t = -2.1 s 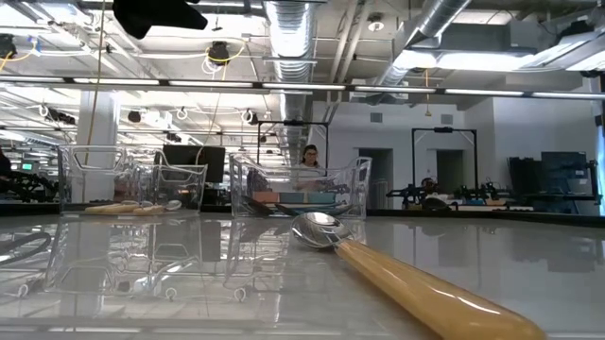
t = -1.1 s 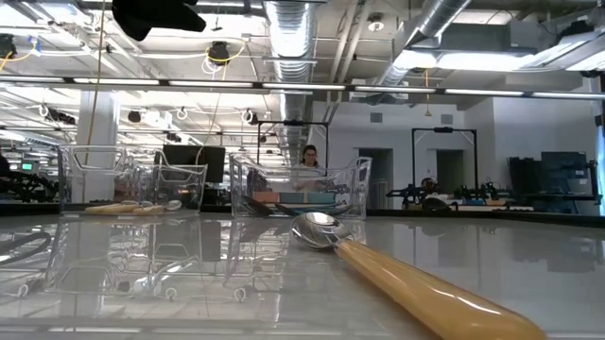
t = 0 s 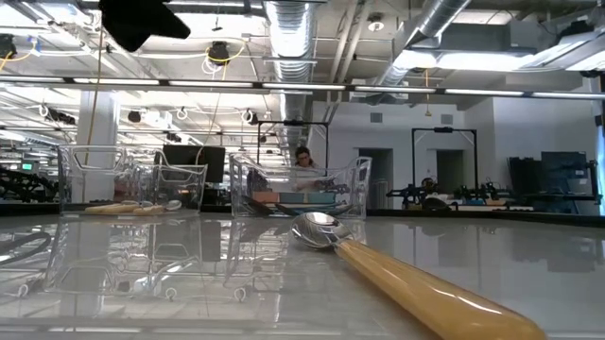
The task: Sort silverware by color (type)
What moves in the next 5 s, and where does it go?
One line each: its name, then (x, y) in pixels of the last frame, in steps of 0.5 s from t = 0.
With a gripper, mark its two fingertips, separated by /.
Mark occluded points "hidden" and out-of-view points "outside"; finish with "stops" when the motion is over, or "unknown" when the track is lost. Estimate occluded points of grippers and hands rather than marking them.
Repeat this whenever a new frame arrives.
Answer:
wooden-handled spoon: (416, 280) (416, 280) (416, 280) (418, 281) (417, 258) (368, 141) (314, 62) (260, 20) (222, 11) (209, 23) (204, 40)
robot's left gripper: (189, 31)/outside (107, 95)/(74, 85) (80, 55)/(35, 42) (49, 48)/outside (54, 46)/outside (105, 56)/(70, 24) (220, 78)/(210, 53) (227, 33)/(211, 6) (233, 27)/(218, 3) (233, 32)/(221, 14) (235, 44)/(232, 39)
robot's right gripper: outside (288, 18)/(291, 24) (325, 184)/(353, 193) (319, 234)/(386, 237) (353, 283)/(365, 280) (328, 77)/(333, 78) (291, 96)/(295, 98) outside outside outside (207, 5)/(211, 12)

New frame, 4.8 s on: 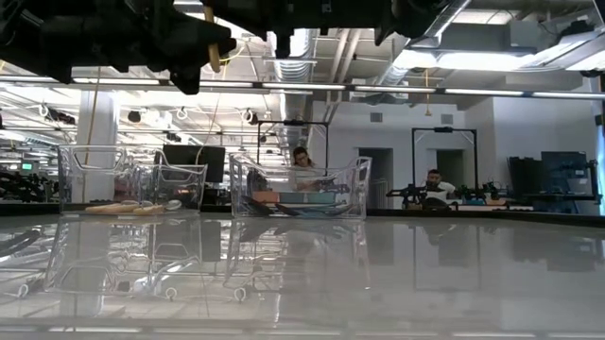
wooden-handled spoon: (211, 26) (195, 60) (175, 104) (143, 176) (141, 189) (138, 201) stops
robot's left gripper: (235, 42)/(231, 34) (234, 68)/(233, 64) (165, 132)/(168, 131) (129, 175)/(141, 174) (142, 146)/(154, 139) (79, 81)/(62, 46) outside outside outside outside (19, 176)/(18, 176)
robot's right gripper: outside/(209, 3) (227, 17)/(240, 43) (248, 34)/(260, 62) (247, 46)/(258, 72) (252, 56)/(263, 81) (258, 62)/(268, 88) (247, 37)/(262, 76) (245, 21)/(262, 65) (245, 20)/(262, 66) outside/(278, 49) outside/(262, 87)

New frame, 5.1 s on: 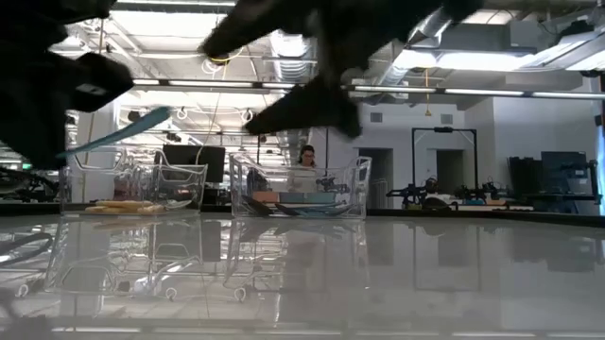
blue-handled spoon: (79, 149) (136, 150) (146, 156) (138, 158) (219, 94) (269, 164) (299, 207) stops
robot's left gripper: (54, 169)/(54, 169) (136, 158)/(136, 158) (147, 163)/(147, 163) (146, 162)/(146, 162) (154, 31)/(138, 27) (124, 2)/outside (130, 0)/outside outside outside (146, 43)/(138, 28) (152, 85)/(144, 71)
robot's right gripper: (214, 53)/(253, 129) (179, 78)/(215, 147) (192, 105)/(218, 149) (213, 138)/(214, 140) (263, 87)/(264, 88) (321, 146)/(321, 146) (326, 148)/(336, 153) (393, 73)/(399, 84) (451, 56)/(450, 72) (451, 70)/(446, 85) (456, 86)/(451, 100)

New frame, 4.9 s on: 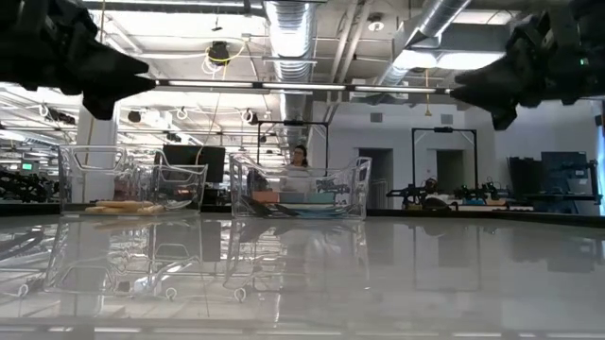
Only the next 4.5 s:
robot's left gripper: (151, 83)/(144, 70) (138, 67)/(119, 50) (131, 67)/(108, 51) (130, 90)/(110, 77) (120, 100)/(120, 100) (136, 101)/(135, 101) stops
robot's right gripper: (455, 78)/(450, 92) (460, 91)/(453, 104) (469, 107)/(463, 115) (480, 100)/(475, 105) stops

